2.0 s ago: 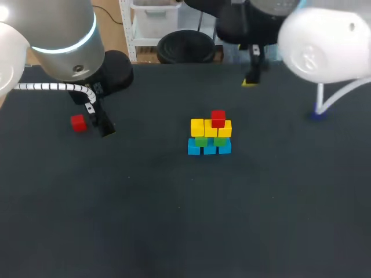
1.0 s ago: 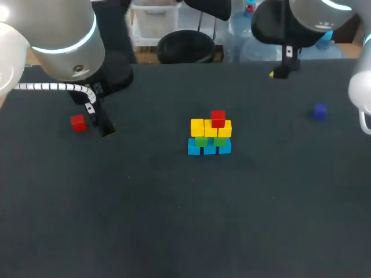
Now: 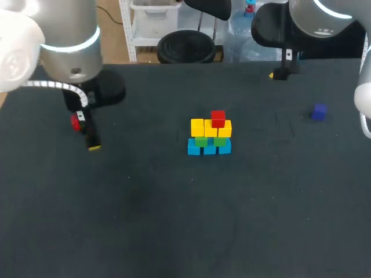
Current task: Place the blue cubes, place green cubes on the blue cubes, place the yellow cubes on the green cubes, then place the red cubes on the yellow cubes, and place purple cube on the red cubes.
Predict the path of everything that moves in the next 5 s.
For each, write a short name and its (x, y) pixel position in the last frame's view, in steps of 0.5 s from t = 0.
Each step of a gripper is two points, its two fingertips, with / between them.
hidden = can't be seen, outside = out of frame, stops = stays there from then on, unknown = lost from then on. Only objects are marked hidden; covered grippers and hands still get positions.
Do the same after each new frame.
red cube: (78, 123) (78, 123) (78, 123) (78, 123) (78, 123) (78, 123) (81, 125) (98, 118) (120, 107) (141, 96) (163, 100)
robot's left gripper: (86, 117)/(93, 146) (83, 112)/(91, 139) (75, 116)/(84, 140) (79, 111)/(84, 134) (77, 109)/(82, 131) (76, 112)/(81, 131) (77, 120)/(79, 127) (98, 115)/(99, 122) (114, 93)/(115, 101) (138, 89)/(139, 98) (160, 88)/(160, 98)

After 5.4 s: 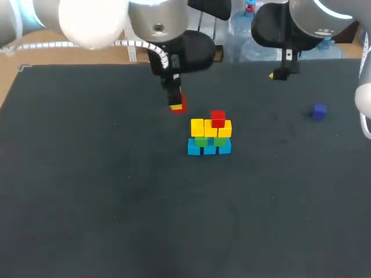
red cube: (179, 103) (193, 113) (199, 117) (202, 118) stops
robot's left gripper: (176, 96)/(177, 106) (193, 108)/(193, 117) (199, 110)/(198, 120) (203, 112)/(202, 121) (204, 113)/(204, 122) (204, 112)/(204, 121) (203, 111)/(202, 122) (204, 104)/(202, 130) (204, 92)/(203, 118) (159, 59)/(166, 87) (100, 79)/(120, 108)

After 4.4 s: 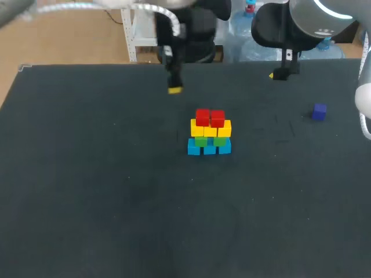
robot's left gripper: (169, 61)/(173, 89) (105, 76)/(123, 105) (70, 89)/(97, 117) (48, 82)/(82, 106) (52, 84)/(86, 108) stops
robot's right gripper: (275, 74)/(277, 35) (275, 74)/(277, 35) (275, 74)/(277, 35) (275, 74)/(277, 35) (275, 74)/(277, 35) (276, 60)/(276, 49) (276, 64)/(276, 45) (292, 69)/(299, 33) (316, 74)/(329, 40) (328, 98)/(344, 66) (324, 107)/(336, 76)

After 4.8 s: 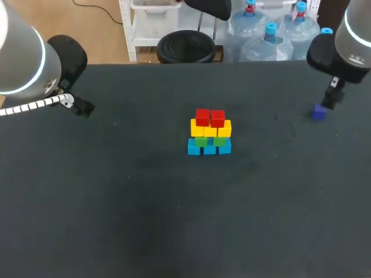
robot's right gripper: (327, 104)/(342, 73) (330, 108)/(337, 79) (316, 117)/(316, 90) (324, 117)/(324, 92) (326, 125)/(328, 99) (325, 128)/(327, 103) (322, 124)/(324, 104) (320, 111)/(320, 110) (322, 110)/(322, 107) (323, 109)/(323, 109) (322, 118)/(324, 100)

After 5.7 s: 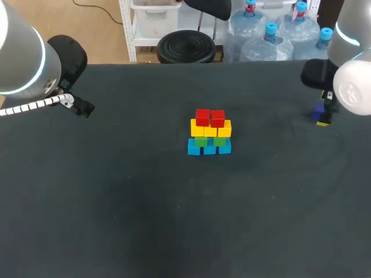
purple cube: (319, 112) (318, 111) (317, 104) (302, 86) (287, 69) (267, 74) (246, 80) (231, 83) (220, 92) (214, 101) (212, 106)
robot's right gripper: (322, 124)/(326, 99) (319, 120)/(321, 101) (317, 109)/(317, 100) (304, 85)/(304, 76) (289, 73)/(288, 63) (266, 72)/(265, 61) (249, 84)/(247, 73) (233, 85)/(230, 75) (224, 95)/(221, 85) (214, 105)/(211, 96) (213, 112)/(211, 102)

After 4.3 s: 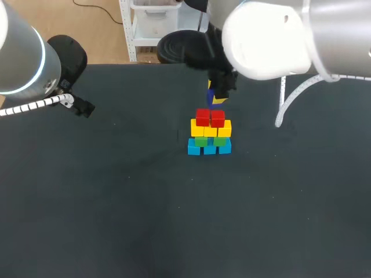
purple cube: (214, 99) (213, 104) (211, 109) (212, 111) (211, 109) stops
robot's right gripper: (217, 101)/(213, 91) (213, 111)/(210, 101) stops

